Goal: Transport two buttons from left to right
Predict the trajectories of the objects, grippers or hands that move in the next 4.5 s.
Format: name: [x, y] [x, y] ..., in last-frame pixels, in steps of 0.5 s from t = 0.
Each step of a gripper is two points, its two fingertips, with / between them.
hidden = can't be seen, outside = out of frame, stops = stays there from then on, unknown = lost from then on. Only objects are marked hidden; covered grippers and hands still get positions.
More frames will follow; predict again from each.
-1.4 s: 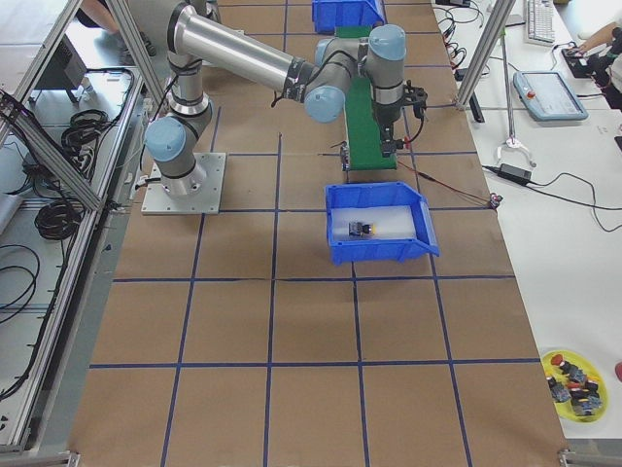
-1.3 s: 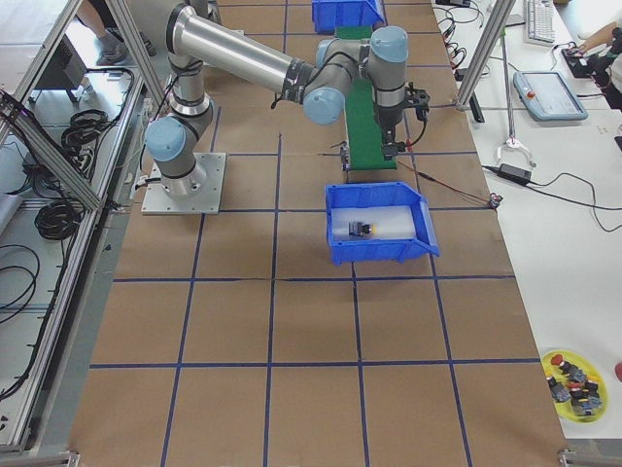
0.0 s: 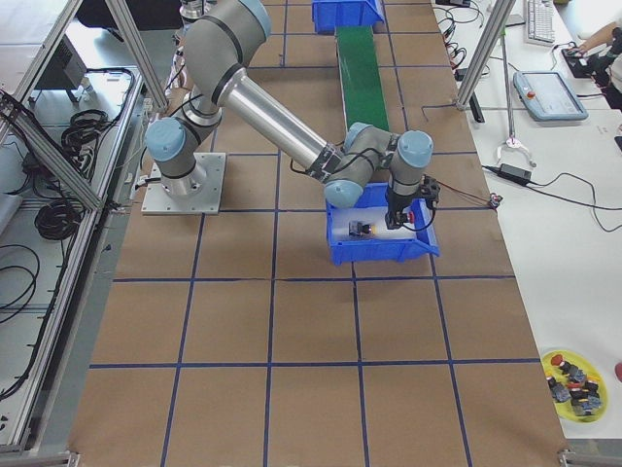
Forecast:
robot's right gripper: [391, 217]/[391, 228] [388, 221]/[389, 233] [395, 220]/[396, 238] [398, 213]/[399, 238] [406, 181]/[408, 206] [403, 117]/[408, 140] [365, 73]/[366, 94] [349, 60]/[348, 80] [340, 70]/[339, 89] [339, 69]/[339, 88]

